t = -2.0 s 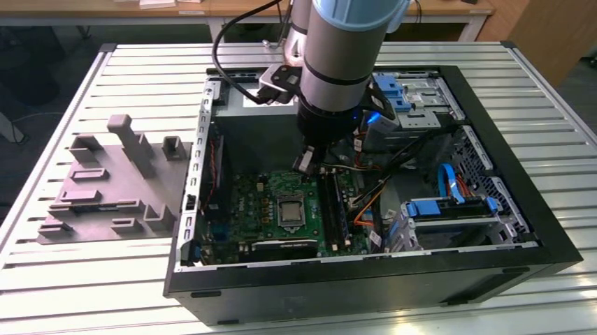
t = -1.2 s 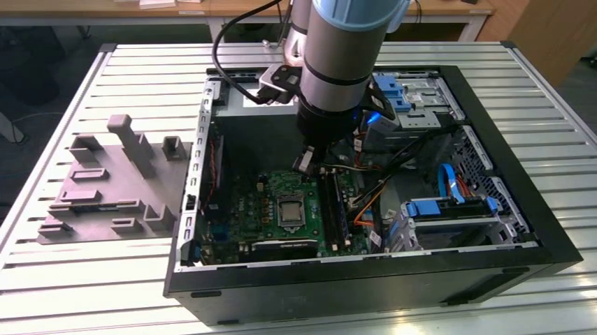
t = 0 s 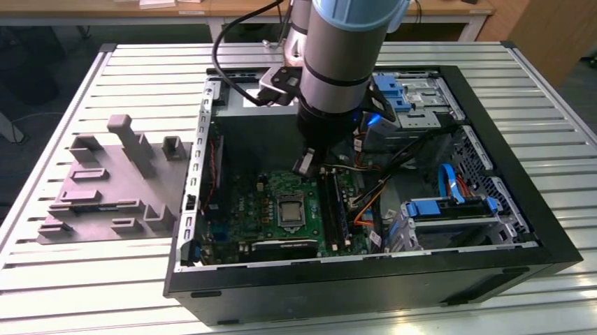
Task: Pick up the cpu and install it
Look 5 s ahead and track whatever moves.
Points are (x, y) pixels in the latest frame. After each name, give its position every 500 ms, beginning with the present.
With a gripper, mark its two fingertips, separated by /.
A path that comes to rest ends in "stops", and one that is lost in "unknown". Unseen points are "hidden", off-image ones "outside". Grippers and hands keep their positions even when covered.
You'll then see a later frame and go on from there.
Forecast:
gripper: (314, 177)/(314, 178) (314, 180)/(314, 180) (313, 182)/(313, 182) (314, 186)/(313, 186) (313, 187)/(313, 187) (313, 190)/(313, 190) (313, 192)/(313, 192) (313, 194)/(313, 194) (313, 195)/(313, 196) (313, 197)/(313, 197) (313, 200)/(313, 200)

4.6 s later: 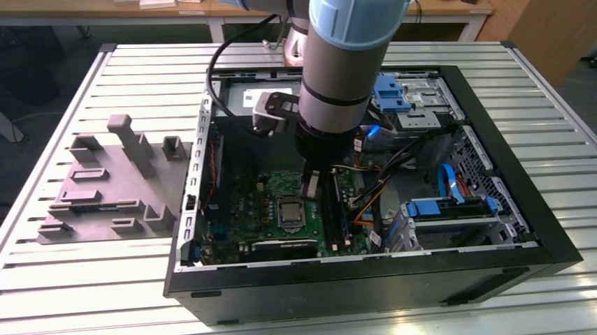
gripper: (313, 198)/(313, 198) (313, 201)/(313, 201) (313, 202)/(313, 202) (313, 204)/(313, 205) (313, 206)/(313, 206) (313, 208)/(313, 208) (313, 210)/(313, 211) (313, 213)/(313, 214) (313, 215)/(313, 216) stops

